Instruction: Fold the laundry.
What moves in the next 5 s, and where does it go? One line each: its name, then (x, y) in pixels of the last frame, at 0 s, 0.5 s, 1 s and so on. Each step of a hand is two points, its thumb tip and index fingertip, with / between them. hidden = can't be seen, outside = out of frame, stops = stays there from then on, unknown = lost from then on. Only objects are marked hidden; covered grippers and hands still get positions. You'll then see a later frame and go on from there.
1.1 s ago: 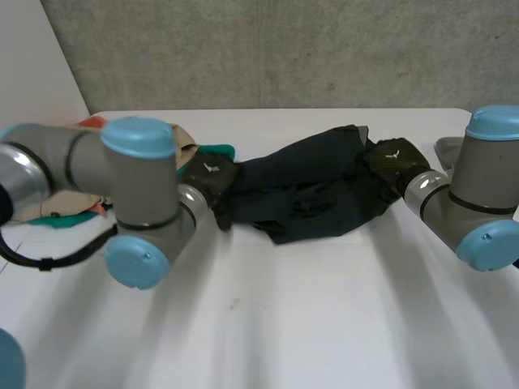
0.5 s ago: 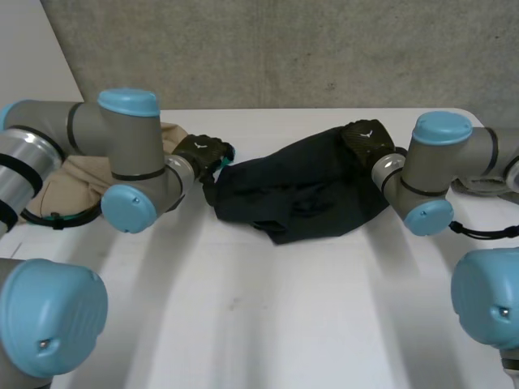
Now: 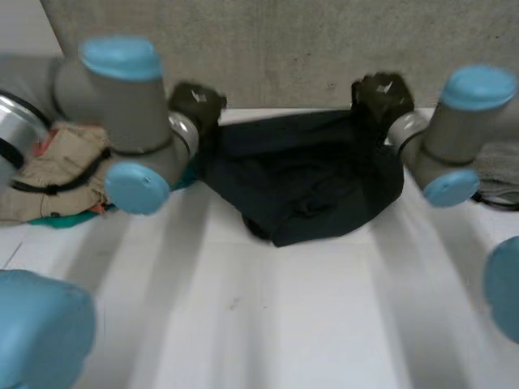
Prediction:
dark navy shorts: (299, 169) (397, 160) (373, 197) (352, 181) (296, 196) (288, 218) (295, 203) (297, 189) (281, 180) (267, 137) (255, 45)
left robot hand: (206, 158)/(220, 126) (136, 44)/(156, 6) (205, 215)/(241, 139) (223, 266)/(270, 192) (215, 157)/(227, 129) (185, 199)/(191, 164) (221, 229)/(232, 194) (236, 236)/(251, 203) (161, 153)/(183, 130) (124, 79)/(144, 62) (144, 18)/(150, 0)
right robot hand: (372, 141)/(355, 113) (474, 70)/(430, 42) (474, 147)/(380, 87) (451, 153)/(356, 80) (395, 154)/(367, 129) (373, 179)/(338, 148) (389, 183)/(324, 118) (403, 182)/(320, 98) (405, 162)/(356, 118) (409, 118)/(384, 97) (416, 41)/(398, 12)

